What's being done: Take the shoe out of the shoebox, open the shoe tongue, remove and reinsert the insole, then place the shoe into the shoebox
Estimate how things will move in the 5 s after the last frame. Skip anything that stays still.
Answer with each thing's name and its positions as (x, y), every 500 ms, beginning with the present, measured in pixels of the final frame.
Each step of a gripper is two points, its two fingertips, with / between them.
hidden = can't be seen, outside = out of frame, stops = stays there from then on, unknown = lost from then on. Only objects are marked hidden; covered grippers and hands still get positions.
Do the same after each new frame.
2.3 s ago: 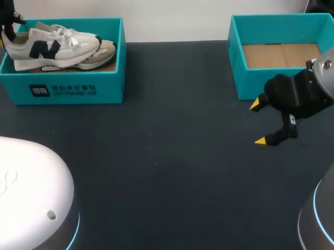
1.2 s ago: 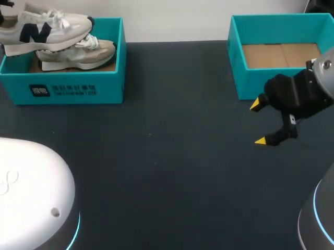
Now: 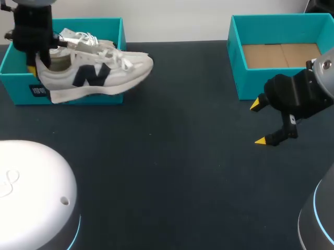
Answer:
white sneaker with black logo: (93, 74) (130, 99) (161, 126) (166, 144) (172, 154) (175, 156) stops
black insole: hidden hidden (162, 128) (167, 145) (172, 154) (174, 156) stops
robot's left gripper: (44, 78)/(39, 78) (77, 105)/(73, 104) (104, 128)/(100, 127) (112, 143)/(108, 143) (124, 151)/(121, 150) (131, 156)/(121, 154) (136, 138)/(106, 137) (117, 128)/(85, 132) (87, 117)/(57, 129) (76, 120)/(51, 139) (70, 116)/(54, 140)

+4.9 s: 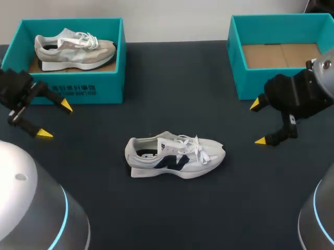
robot's left gripper: (71, 116)/(54, 139) (77, 125)/(67, 149) (102, 138)/(97, 163) (103, 138)/(100, 163) (102, 138)/(100, 164) (103, 138)/(101, 164) (121, 148)/(119, 174) (131, 149)/(130, 172) (141, 150)/(140, 173) (145, 152)/(145, 174) (145, 152)/(145, 174)

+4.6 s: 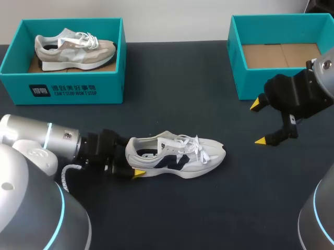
robot's right gripper: (257, 144)/(253, 115) (257, 144)/(253, 115) (232, 138)/(241, 112) (222, 131)/(245, 113) (196, 125)/(226, 119) (168, 131)/(198, 126) (152, 143)/(181, 138) (150, 143)/(179, 137) (157, 152)/(184, 146) (164, 155)/(190, 147) (179, 146)/(194, 140)

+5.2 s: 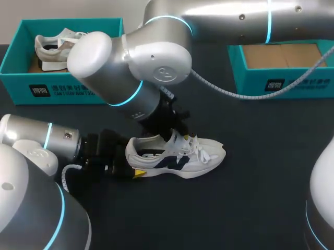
robot's right gripper: (178, 144)/(186, 141) (193, 136)/(194, 135) (205, 137)/(205, 137) (208, 147)/(215, 142) (205, 140)/(227, 125) (172, 126)/(189, 101) (147, 137)/(153, 118) (157, 144)/(158, 144) (159, 155)/(159, 155) (162, 156)/(163, 152) (162, 160)/(163, 152)

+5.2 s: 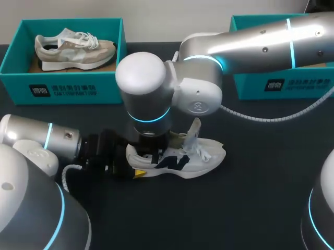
black insole: (174, 156) (174, 154) (175, 151) (173, 148) (162, 146) (160, 146) (160, 146) (160, 146) (159, 146) (155, 137) (151, 105)
robot's right gripper: (162, 161)/(163, 156) (162, 158)/(162, 158) (167, 144)/(167, 144) (169, 139)/(169, 139) (153, 136)/(153, 136) (147, 138)/(150, 129) (146, 140)/(151, 125) (146, 145)/(149, 136) (143, 149)/(144, 144) (137, 136)/(137, 135) (127, 91)/(128, 91)

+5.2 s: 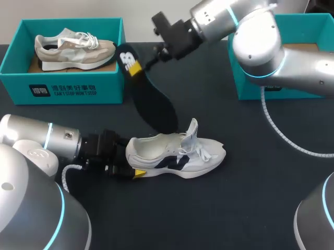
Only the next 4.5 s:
black insole: (149, 93) (153, 90) (158, 95) (167, 89) (174, 87) (183, 96) (190, 106) (191, 112) stops
robot's left gripper: (145, 153)/(145, 174) (145, 153)/(145, 174) (145, 153)/(145, 174) (145, 153)/(145, 174) (145, 153)/(145, 174) (145, 153)/(145, 174) (145, 153)/(145, 174) (145, 153)/(145, 174) (144, 152)/(145, 174) (138, 148)/(138, 169)
robot's right gripper: (132, 74)/(132, 74) (140, 71)/(141, 72) (151, 74)/(151, 74) (160, 62)/(160, 63) (162, 54)/(162, 55) (172, 64)/(172, 65) (180, 74)/(180, 75) (181, 79)/(181, 80) stops

